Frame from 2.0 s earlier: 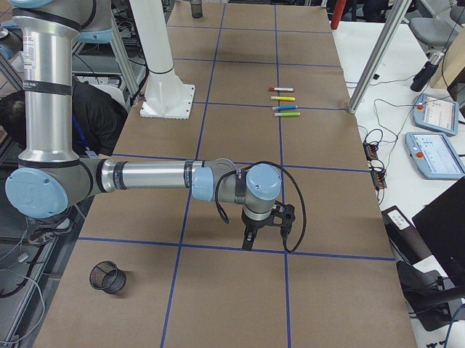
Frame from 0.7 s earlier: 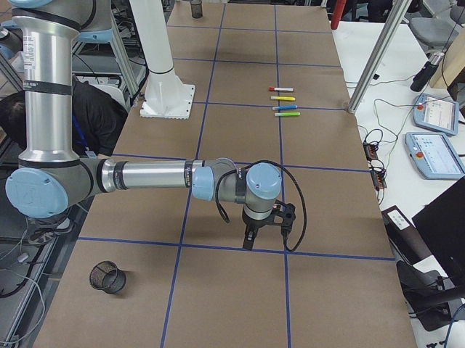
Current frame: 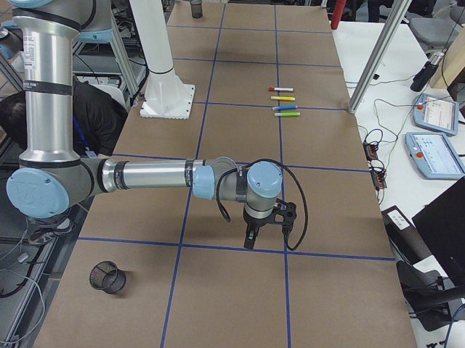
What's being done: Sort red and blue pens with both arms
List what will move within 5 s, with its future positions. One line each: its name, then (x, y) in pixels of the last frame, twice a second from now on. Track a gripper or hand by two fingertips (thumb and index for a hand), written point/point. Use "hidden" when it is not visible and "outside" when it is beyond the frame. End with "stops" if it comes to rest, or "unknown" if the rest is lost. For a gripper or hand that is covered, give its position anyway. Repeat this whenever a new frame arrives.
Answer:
hand on the right: outside outside outside outside (58, 183)/(60, 191) (59, 183)/(59, 192) (62, 185)/(60, 195) (66, 188)/(64, 198) (70, 190)/(69, 202) (68, 189)/(67, 200) (62, 186)/(62, 196)
robot's left gripper: outside/(260, 2) outside/(261, 1) outside/(262, 1) outside (282, 3)/(279, 10) (288, 22)/(284, 29) (292, 38)/(289, 45) (282, 59)/(281, 67) (278, 76)/(277, 84) (275, 83)/(274, 90) (273, 86)/(273, 91)
robot's right gripper: (255, 219)/(249, 244) (256, 218)/(250, 243) (259, 215)/(254, 240) (271, 199)/(269, 222) (280, 175)/(283, 197) (282, 158)/(288, 178) (278, 140)/(284, 157) (277, 126)/(282, 142) (276, 119)/(279, 134) (276, 115)/(280, 130) (276, 114)/(280, 130)

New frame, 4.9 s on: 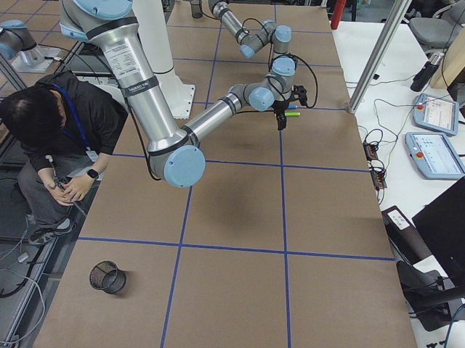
hand on the right: (62, 186)/(62, 196) (62, 185)/(62, 195) (62, 183)/(61, 194) (62, 182)/(61, 193) (62, 181)/(59, 192) (63, 180)/(59, 191) (64, 182)/(60, 192) (66, 186)/(64, 197) (70, 191)/(69, 204) (68, 190)/(67, 202) (65, 188)/(64, 199)
robot's left gripper: (274, 86)/(273, 91) (273, 87)/(272, 91) (271, 89)/(271, 92) (271, 89)/(271, 90) (278, 79)/(278, 81) (282, 75)/(282, 77) (285, 72)/(285, 74) stops
robot's right gripper: (276, 114)/(280, 130) (276, 114)/(280, 130) (276, 114)/(280, 130) (276, 114)/(280, 129) (277, 107)/(282, 122) (282, 94)/(286, 108) (283, 90)/(286, 102) (280, 94)/(283, 105) (279, 99)/(281, 108) (277, 104)/(278, 111) (275, 106)/(277, 111)

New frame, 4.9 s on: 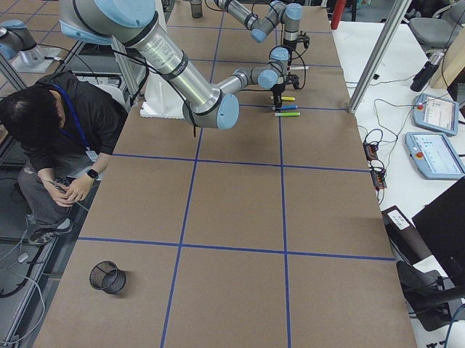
blue pen: (285, 108) (287, 105) (291, 103) (300, 114) (309, 126) (304, 168) (299, 212) (286, 245) (245, 244) (204, 242) (175, 238)
white pen with red cap: (297, 68) (297, 68) (298, 67) (303, 53) (308, 39) hidden hidden hidden hidden hidden hidden
robot's left gripper: (286, 70)/(286, 71) (286, 70)/(286, 71) (286, 70)/(286, 71) (288, 63)/(288, 65) (297, 40)/(297, 42) (302, 14)/(302, 16) outside outside outside outside outside
robot's right gripper: (276, 105)/(277, 111) (276, 108)/(277, 111) (281, 102)/(282, 105) (287, 100)/(287, 102) (298, 126)/(299, 128) (314, 173)/(317, 175) (311, 218)/(314, 220) (271, 249)/(273, 253) (210, 243)/(210, 248) (182, 235)/(181, 240) (162, 229)/(160, 234)

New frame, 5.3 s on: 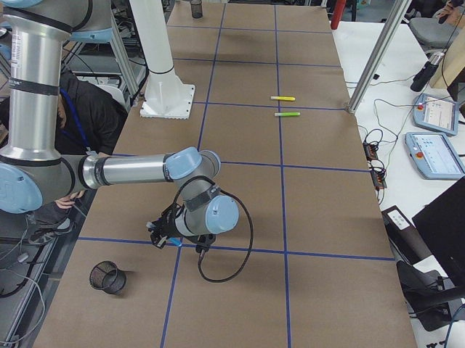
blue pen: (164, 235) (148, 235) (144, 237) (145, 239) (146, 240) (146, 241) (144, 242) (141, 244) (126, 250) (110, 257) (104, 261)
hand on the right: (72, 193)/(70, 199) (79, 195)/(81, 208) (81, 195)/(84, 207) (81, 195)/(83, 207) (78, 194)/(77, 204) (75, 194)/(71, 200) (73, 194)/(69, 201) (72, 195)/(71, 206) (73, 195)/(72, 207) (73, 195)/(72, 206) (72, 195)/(69, 204)
robot's right gripper: (154, 225)/(152, 230) (139, 225)/(136, 229) (137, 228)/(133, 232) (138, 230)/(135, 235) (138, 232)/(135, 236) (138, 232)/(135, 237) (138, 233)/(135, 237) (135, 234)/(132, 239) (123, 240)/(119, 244) (97, 246)/(92, 250) (85, 256)/(81, 260)

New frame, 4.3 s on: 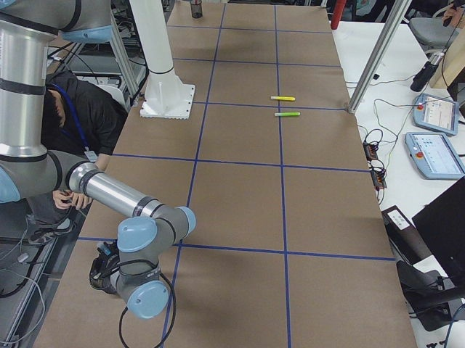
blue pen: (113, 255) (106, 260) (99, 264) (96, 269) (100, 274) (103, 278) stops
hand on the right: (73, 196)/(73, 207) (73, 195)/(70, 205) (72, 194)/(67, 202) (71, 194)/(65, 200) (71, 195)/(66, 201) (71, 196)/(66, 202) outside outside outside outside outside
robot's left gripper: outside outside outside outside outside outside outside outside outside outside/(273, 3) outside/(275, 2)
robot's right gripper: (106, 244)/(102, 248) (87, 252)/(82, 256) (83, 258)/(78, 262) (84, 257)/(79, 261) (97, 255)/(82, 267) (128, 270)/(105, 295) (183, 274)/(165, 303) (234, 265)/(226, 295) (268, 243)/(269, 271) (284, 220)/(288, 246) (290, 208)/(289, 233)

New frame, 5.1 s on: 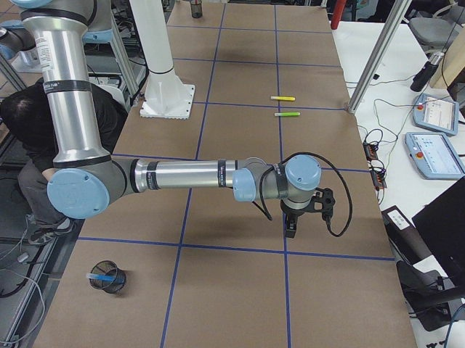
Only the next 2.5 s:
robot's left gripper: outside/(275, 2) outside/(272, 3) outside/(269, 3) outside/(266, 4) stops
robot's right gripper: (290, 207)/(288, 232) (286, 211)/(284, 236) (279, 220)/(275, 245) (277, 220)/(274, 246) (274, 221)/(270, 247) (272, 221)/(269, 246)

